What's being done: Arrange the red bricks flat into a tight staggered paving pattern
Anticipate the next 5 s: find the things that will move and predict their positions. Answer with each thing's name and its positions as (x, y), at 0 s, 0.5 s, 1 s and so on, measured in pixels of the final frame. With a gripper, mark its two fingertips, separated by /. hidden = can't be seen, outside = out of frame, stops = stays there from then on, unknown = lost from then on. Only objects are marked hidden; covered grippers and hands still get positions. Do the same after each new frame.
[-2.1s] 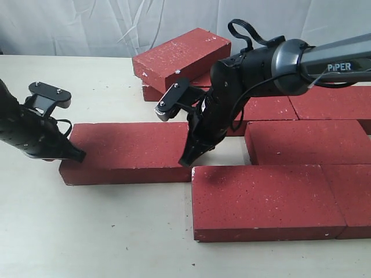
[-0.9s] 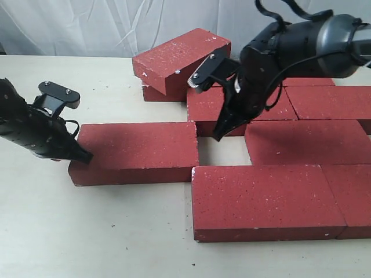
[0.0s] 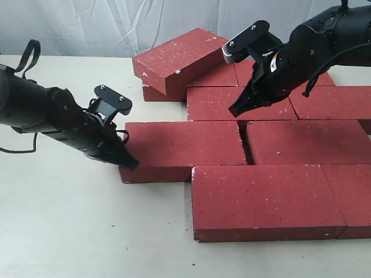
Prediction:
red brick: (183, 151) (194, 151) (190, 151) stops
robot's left gripper: (123, 155)/(124, 155) (136, 155)/(136, 155) (109, 159)/(109, 159) (127, 160)/(127, 161) (131, 159)/(131, 159) (120, 155)/(120, 155) (106, 102)/(106, 102) (131, 72)/(131, 72) (137, 81)/(137, 81) (140, 85)/(141, 85) (146, 78)/(147, 78)
robot's right gripper: (253, 99)/(253, 99) (252, 99)/(252, 99) (251, 99)/(251, 99) (251, 98)/(251, 98) (250, 98)/(250, 98) (250, 98)/(250, 98) (254, 70)/(254, 70) (238, 20)/(238, 20) (232, 30)/(232, 30) (232, 39)/(232, 39) (228, 44)/(228, 44)

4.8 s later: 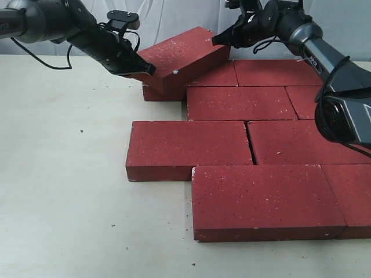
red brick with white chip: (180, 60) (184, 60) (182, 64) (180, 69) (166, 68) (133, 60) (97, 83) (74, 105) (75, 111) (79, 107) (80, 114)
robot's left gripper: (146, 78)/(147, 78) (143, 74)/(144, 74) (131, 78)/(132, 78) (116, 80)/(116, 81) (123, 78)/(123, 78) (84, 78)/(84, 78) (38, 92)/(39, 92) (23, 109)/(23, 109) (26, 110)/(26, 110) stops
robot's right gripper: (228, 43)/(228, 43) (231, 44)/(231, 44) (230, 53)/(230, 53) (234, 60)/(234, 60) (218, 56)/(218, 56) (188, 45)/(188, 45) (150, 67)/(150, 67) (132, 109)/(132, 109) (129, 114)/(129, 114) (135, 95)/(135, 95) (144, 112)/(144, 112)

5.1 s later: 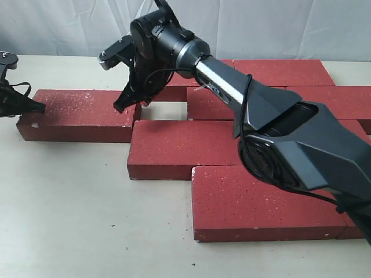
red brick with white chip: (80, 116) (80, 116) (80, 116) (80, 114) (79, 111) (79, 111) (81, 110) (83, 109) stops
robot's left gripper: (25, 109)/(25, 109) (24, 109)/(24, 109) (24, 109)/(24, 109) (24, 109)/(24, 109) (24, 108)/(24, 109) (20, 103)/(21, 103) (26, 105)/(26, 105) (38, 105)/(38, 105) (41, 104)/(42, 104) stops
robot's right gripper: (143, 102)/(143, 102) (133, 93)/(133, 93) (119, 114)/(119, 114) (118, 135)/(118, 135) (115, 134)/(115, 134) (139, 76)/(139, 76) (144, 104)/(144, 104) (140, 107)/(140, 107) (145, 113)/(145, 113) (144, 114)/(144, 114) (151, 105)/(151, 105)

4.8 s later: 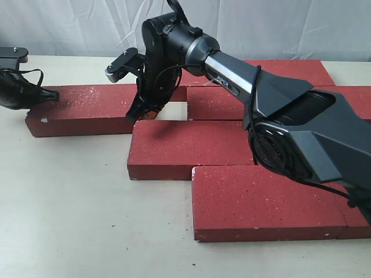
red brick with white chip: (86, 110) (85, 110) (83, 110) (84, 111) (97, 112) (112, 112) (126, 112) (133, 112) stops
robot's left gripper: (42, 104)/(42, 104) (38, 104)/(38, 104) (38, 104)/(38, 104) (38, 104)/(38, 104) (45, 107)/(45, 107) (65, 107)/(65, 107) (81, 108)/(81, 108) (88, 106)/(88, 106) (86, 105)/(86, 105) (77, 99)/(77, 99) (62, 96)/(62, 96)
robot's right gripper: (150, 115)/(150, 115) (150, 101)/(150, 101) (145, 107)/(145, 107) (144, 110)/(144, 110) (160, 82)/(160, 82) (151, 73)/(151, 73) (153, 68)/(153, 68) (157, 64)/(157, 64) (157, 64)/(157, 64) (160, 62)/(160, 62) (113, 116)/(113, 116)

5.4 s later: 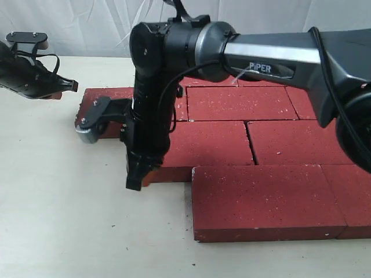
robot's left gripper: (63, 96)/(63, 96) (67, 106)/(68, 106) (84, 106)/(85, 106) (89, 106)/(89, 106) (83, 108)/(83, 108) (63, 90)/(63, 90) (40, 37)/(40, 37) outside outside outside outside
robot's right gripper: (140, 184)/(140, 184) (158, 187)/(158, 187) (165, 190)/(165, 190) (192, 129)/(192, 129) (232, 108)/(232, 108) (269, 87)/(269, 87) (347, 43)/(347, 43) outside outside outside outside

